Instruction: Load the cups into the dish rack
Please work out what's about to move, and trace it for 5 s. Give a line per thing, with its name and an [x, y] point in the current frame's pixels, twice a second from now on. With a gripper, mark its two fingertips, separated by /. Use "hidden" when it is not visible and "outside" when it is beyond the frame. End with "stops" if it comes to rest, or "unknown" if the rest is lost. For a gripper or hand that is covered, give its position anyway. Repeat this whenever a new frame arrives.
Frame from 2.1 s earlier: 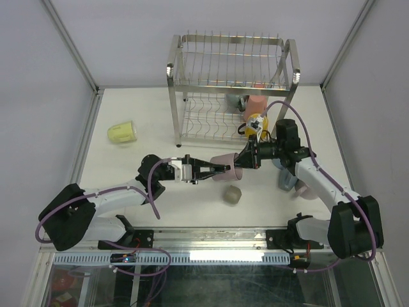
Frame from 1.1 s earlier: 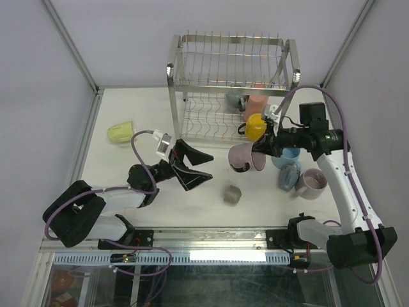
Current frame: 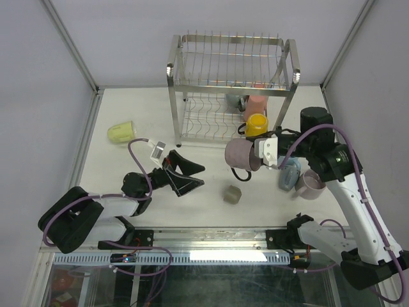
mauve mug with black handle: [242, 155] [226, 157] [207, 165] [199, 170] [198, 165] [198, 161] [198, 159] [198, 157] [197, 154] [194, 151] [193, 149]
robot's left gripper: [205, 168]/[204, 181] [203, 170]/[203, 185] [208, 175]/[209, 195] [214, 172]/[212, 189] [217, 173]/[215, 184] [210, 168]/[209, 176] [214, 171]/[214, 173] [214, 170]/[213, 172] [205, 164]/[205, 166] [202, 161]/[202, 163] [198, 158]/[199, 160]
robot's right gripper: [246, 140]/[246, 139] [228, 143]/[228, 142] [208, 153]/[207, 152] [199, 161]/[199, 160] [200, 155]/[200, 154] [202, 152]/[202, 151] [207, 151]/[207, 150] [207, 157]/[207, 148] [216, 154]/[216, 140] [230, 143]/[229, 121] [252, 171]/[252, 154]

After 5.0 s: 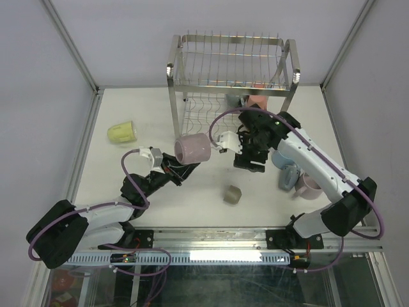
mauve mug with black handle: [193, 149] [205, 140] [217, 130] [227, 121] [231, 115] [234, 113] [236, 113] stops
robot's left gripper: [198, 158]/[199, 160] [204, 154]/[205, 156] [218, 141]/[220, 142] [223, 135]/[225, 135] [225, 126]/[227, 126] [228, 124]/[230, 125] [230, 124]/[232, 125] [231, 123]/[235, 125] [232, 122]/[238, 125] [238, 122]/[243, 125] [241, 121]/[247, 124]
robot's right gripper: [252, 170]/[253, 153] [246, 169]/[251, 152] [253, 164]/[261, 148] [264, 150]/[280, 139] [269, 145]/[287, 136] stops

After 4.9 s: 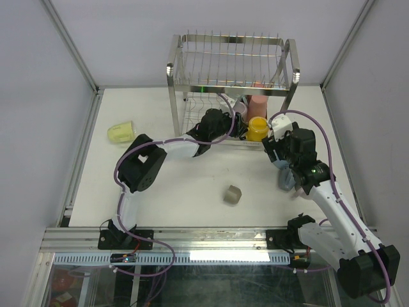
small grey-beige cup: [232, 194] [232, 194] [232, 194] [232, 194] [232, 194] [232, 194] [232, 194] [232, 194] [232, 194] [231, 191] [229, 186]
robot's left gripper: [241, 121]/[247, 124] [230, 119]/[238, 123] [216, 130]/[226, 135] [193, 148]/[208, 159] [188, 159]/[198, 164] [207, 163]/[217, 167] [218, 181]/[225, 184] [225, 190]/[231, 193] [229, 193]/[233, 195] [234, 193]/[234, 194] [230, 187]/[230, 187]
robot's right gripper: [270, 145]/[287, 136] [267, 146]/[284, 136] [254, 162]/[266, 148] [240, 186]/[242, 167] [243, 198]/[236, 175] [247, 192]/[244, 169] [247, 191]/[245, 168] [247, 190]/[245, 167] [247, 190]/[245, 167] stops

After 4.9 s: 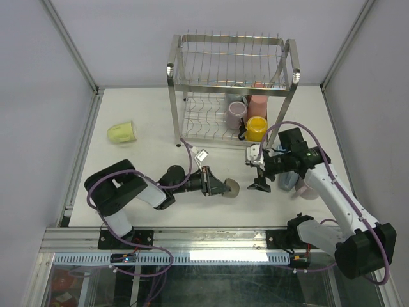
small grey-beige cup: [231, 188] [216, 170] [210, 155] [210, 149] [210, 143] [210, 138] [214, 150] [217, 156] [217, 154] [217, 153] [217, 148]
robot's left gripper: [231, 188]/[231, 188] [214, 172]/[214, 172] [205, 158]/[205, 158] [205, 151]/[205, 151] [205, 142]/[204, 142] [204, 132]/[203, 132] [208, 143]/[207, 143] [212, 152]/[211, 152] [211, 146]/[210, 145] [215, 148]/[207, 144] [195, 156]/[191, 151]
robot's right gripper: [247, 187]/[246, 165] [247, 171]/[245, 147] [244, 158]/[241, 131] [243, 157]/[239, 129] [241, 153]/[238, 126] [235, 148]/[234, 123] [233, 157]/[229, 129] [229, 163]/[223, 138] [224, 151]/[223, 149] [224, 154]/[224, 152] [228, 151]/[227, 148]

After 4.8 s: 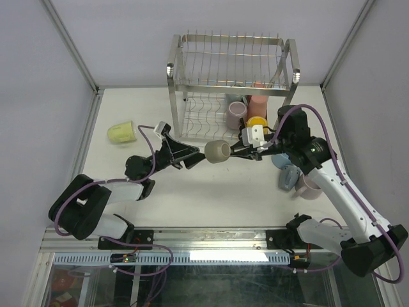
small grey-beige cup: [217, 152] [217, 142] [219, 134] [220, 130] [222, 129] [224, 130] stops
robot's left gripper: [206, 154]/[199, 148] [175, 146]/[177, 147] [147, 126]/[165, 131] [140, 137]/[161, 143] [139, 138]/[160, 143] [139, 138]/[160, 143] [137, 138]/[159, 142] [137, 138]/[159, 143] [137, 138]/[159, 143] [137, 139]/[158, 142] [139, 143]/[155, 139]
robot's right gripper: [226, 154]/[226, 151] [228, 145]/[228, 143] [229, 138]/[229, 136] [227, 130]/[228, 128] [232, 129]/[232, 127] [232, 134]/[233, 132] [234, 135]/[235, 132] [233, 133]/[236, 126] [226, 143]/[228, 134] [223, 167]/[222, 155] [229, 176]/[228, 164]

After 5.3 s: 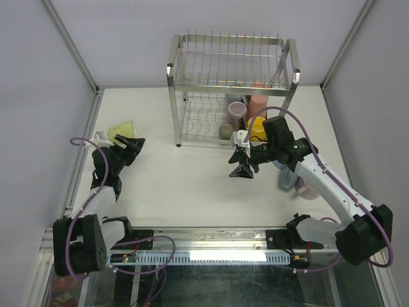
lime green mug: [122, 132] [122, 131] [122, 130] [122, 130] [121, 129] [128, 132] [136, 136] [144, 140] [164, 145] [186, 139] [198, 132]
robot's left gripper: [136, 149]/[143, 139] [121, 152]/[123, 137] [129, 143]/[126, 134] [129, 140]/[125, 132] [131, 134]/[128, 129] [130, 133]/[129, 131] [137, 142]/[137, 140] [152, 151]/[153, 150] [172, 159]/[172, 159] [191, 155]/[192, 155] [202, 142]/[204, 142]
robot's right gripper: [229, 175]/[228, 163] [230, 174]/[229, 163] [229, 175]/[229, 163] [229, 175]/[229, 163] [229, 175]/[229, 163] [229, 175]/[229, 163] [230, 175]/[229, 164] [232, 174]/[231, 163] [237, 168]/[237, 158] [242, 164]/[244, 153] [244, 162]/[246, 152]

